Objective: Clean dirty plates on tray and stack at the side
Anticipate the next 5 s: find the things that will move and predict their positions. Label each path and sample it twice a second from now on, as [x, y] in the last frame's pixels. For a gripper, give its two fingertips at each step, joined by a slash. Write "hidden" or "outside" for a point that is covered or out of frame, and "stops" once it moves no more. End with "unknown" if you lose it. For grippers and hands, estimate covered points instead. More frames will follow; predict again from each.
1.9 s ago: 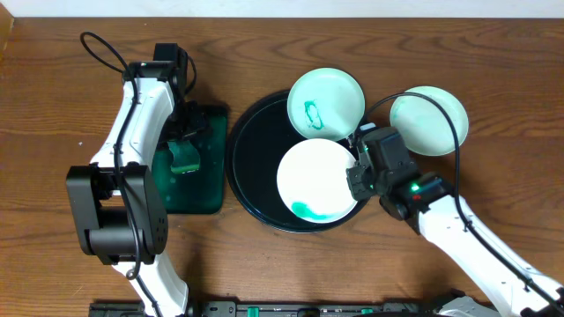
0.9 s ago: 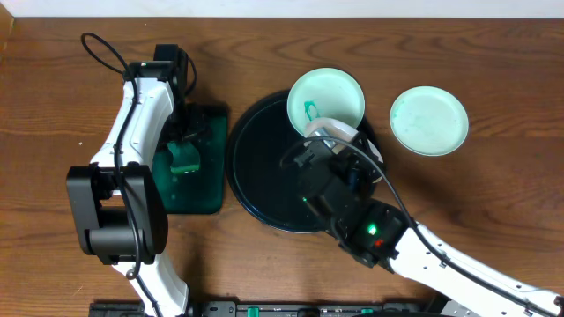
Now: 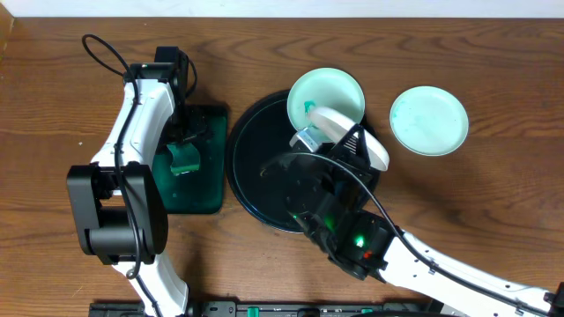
white plate: [348, 139] [339, 139] [361, 116] [373, 116] [331, 105] [306, 138] [332, 159] [416, 144] [425, 132] [430, 125] [429, 124]
robot's right gripper: [358, 128]/[358, 128] [351, 129]/[351, 129] [377, 113]/[377, 113] [375, 117]/[375, 117] [350, 121]/[350, 121] [338, 139]/[338, 139] [362, 152]/[362, 152] [475, 167]/[475, 167] [468, 154]/[468, 154] [435, 140]/[454, 150] [430, 140]/[430, 140]

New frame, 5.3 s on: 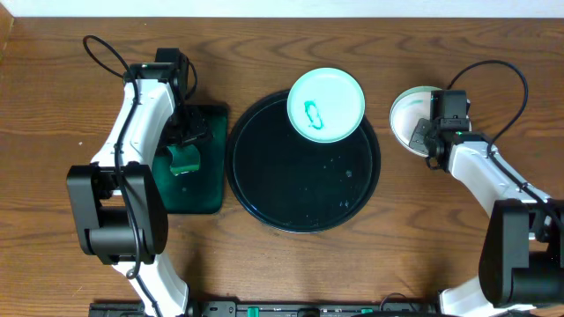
mint green plate: [326, 105] [326, 105] [326, 105] [326, 105] [313, 108] [297, 113] [297, 113] [298, 113] [299, 113] [297, 115] [299, 127]
robot's right gripper: [432, 137]/[432, 137] [429, 143]/[429, 143] [378, 117]/[404, 115] [353, 115]/[381, 110] [350, 110]/[351, 110] [339, 109]/[356, 107] [321, 121]/[338, 121] [333, 120]/[341, 121] [331, 106]/[341, 108] [327, 111]/[331, 112] [330, 120]/[330, 120]

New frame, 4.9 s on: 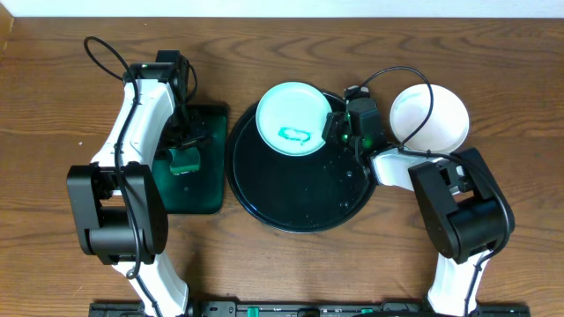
mint green plate: [294, 119] [318, 160] [317, 166] stops
green sponge: [184, 157] [184, 157] [184, 156] [185, 158] [188, 154] [201, 133] [197, 125] [194, 144] [257, 147] [307, 168] [321, 170]
robot's left gripper: [168, 157]/[200, 147] [173, 155]/[195, 148] [176, 142]/[197, 136] [179, 149]/[201, 143] [183, 151]/[185, 150] [188, 119]/[190, 119] [182, 106]/[184, 106] [183, 140]/[185, 139] [258, 146]/[259, 146] [309, 167]/[311, 167] [329, 170]/[331, 169]
robot's right gripper: [329, 116]/[329, 116] [354, 149]/[354, 149] [353, 159]/[353, 159] stops

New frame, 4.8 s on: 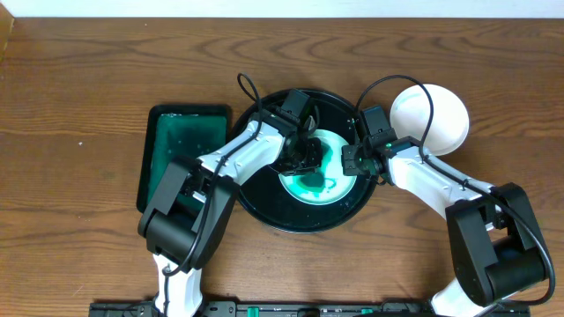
green sponge: [312, 168] [334, 172] [305, 166] [299, 165] [313, 166] [330, 171] [312, 162] [274, 144] [222, 154] [189, 164] [190, 165]
robot's left gripper: [317, 170]/[318, 170] [339, 170]/[341, 169] [299, 173]/[301, 172] [286, 168]/[288, 168] [316, 171]/[318, 170] [340, 175]/[342, 175] [310, 156]/[311, 155] [277, 146]/[279, 146] [191, 136]/[193, 135] [175, 158]/[201, 145] [190, 150]/[221, 137]

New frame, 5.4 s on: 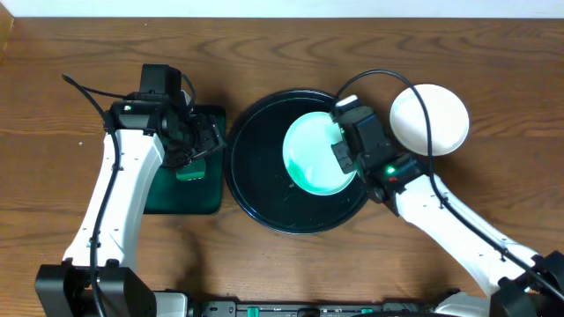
mint green plate: [321, 153] [319, 142] [326, 153] [308, 161] [290, 169] [284, 170] [296, 160] [299, 156] [298, 155] [299, 155] [312, 156]
robot's left gripper: [191, 155]/[222, 141] [191, 156]/[222, 141] [191, 155]/[222, 141] [191, 155]/[222, 140] [191, 155]/[222, 140] [191, 155]/[222, 140] [191, 155]/[222, 140] [191, 155]/[222, 140] [192, 155]/[223, 140] [193, 154]/[225, 140] [200, 146]/[214, 140]
robot's right gripper: [351, 132]/[351, 132] [340, 122]/[340, 122] [362, 147]/[362, 147] [337, 174]/[344, 177] [312, 182]/[312, 182] [332, 169]/[332, 169] [326, 162]/[345, 168] [326, 135]/[351, 123] [319, 138]/[334, 129] [337, 148]/[337, 148] [366, 173]/[366, 173]

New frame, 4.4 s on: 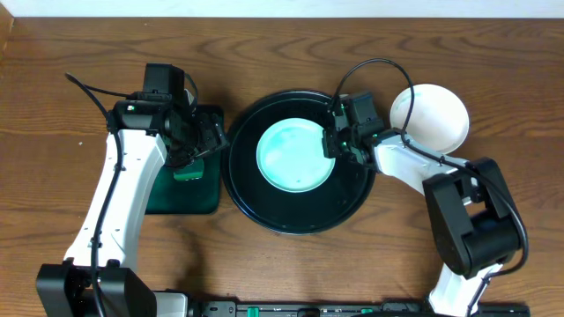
mint green plate: [296, 155] [309, 156] [323, 157] [327, 158] [327, 158] [325, 159] [321, 160] stops
green sponge: [188, 166] [187, 166] [187, 166] [188, 165] [198, 153] [238, 143] [301, 160] [325, 176] [313, 169] [300, 162] [305, 162]
round black tray: [299, 162] [307, 159] [316, 156] stops
robot's left gripper: [193, 154]/[225, 140] [196, 148]/[221, 137] [180, 161]/[201, 153] [167, 156]/[189, 146] [187, 153]/[189, 152] [259, 135]/[261, 135] [304, 154]/[306, 154] [332, 177]/[334, 177] [327, 175]/[329, 175] [284, 161]/[286, 161] [303, 160]/[305, 160]
robot's right gripper: [330, 139]/[330, 139] [367, 172]/[367, 172] [363, 172]/[363, 172] [363, 171]/[363, 171] [363, 172]/[363, 172] [360, 168]/[360, 168] [357, 167]/[357, 167] stops

